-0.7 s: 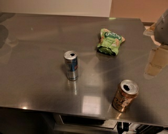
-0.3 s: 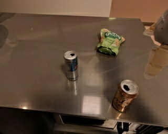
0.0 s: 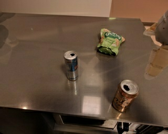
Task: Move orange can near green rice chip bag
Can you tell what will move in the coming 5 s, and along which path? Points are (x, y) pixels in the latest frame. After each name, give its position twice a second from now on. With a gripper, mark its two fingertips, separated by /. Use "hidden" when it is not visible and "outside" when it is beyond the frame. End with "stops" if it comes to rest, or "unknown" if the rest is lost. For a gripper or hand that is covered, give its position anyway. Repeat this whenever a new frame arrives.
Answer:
orange soda can: (125, 96) (125, 96) (125, 96) (125, 96) (125, 96) (125, 95) (125, 93) (126, 75) (125, 56) (123, 45) (125, 46)
robot gripper: (144, 33)/(148, 79) (140, 42)/(148, 90) (133, 52)/(146, 101) (126, 60)/(142, 110) (120, 65)/(138, 115) (117, 73)/(130, 110) (118, 80)/(124, 100) (122, 62)/(125, 80) (123, 43)/(122, 59) (123, 34)/(120, 47) (124, 36)/(121, 47)

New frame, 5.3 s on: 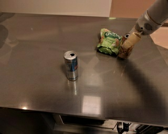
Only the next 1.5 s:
robot gripper: (125, 37)/(122, 47) (126, 38)/(123, 48) (126, 38)/(123, 50) (126, 37)/(122, 51)

